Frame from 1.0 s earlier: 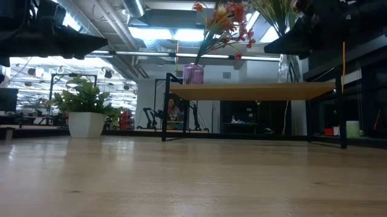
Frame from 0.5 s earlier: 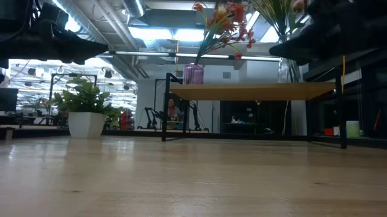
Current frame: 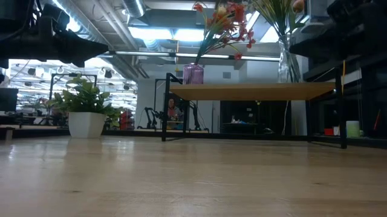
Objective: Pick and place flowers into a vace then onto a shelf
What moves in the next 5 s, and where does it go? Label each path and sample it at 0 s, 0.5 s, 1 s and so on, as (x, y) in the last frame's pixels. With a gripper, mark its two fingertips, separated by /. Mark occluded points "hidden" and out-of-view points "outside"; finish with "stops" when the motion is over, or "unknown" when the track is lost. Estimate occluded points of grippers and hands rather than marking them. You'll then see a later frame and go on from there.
robot's right gripper: (290, 51)/(290, 51) (290, 55)/(290, 55) (300, 56)/(300, 56) (350, 31)/(350, 32) (354, 34)/(353, 34) stops

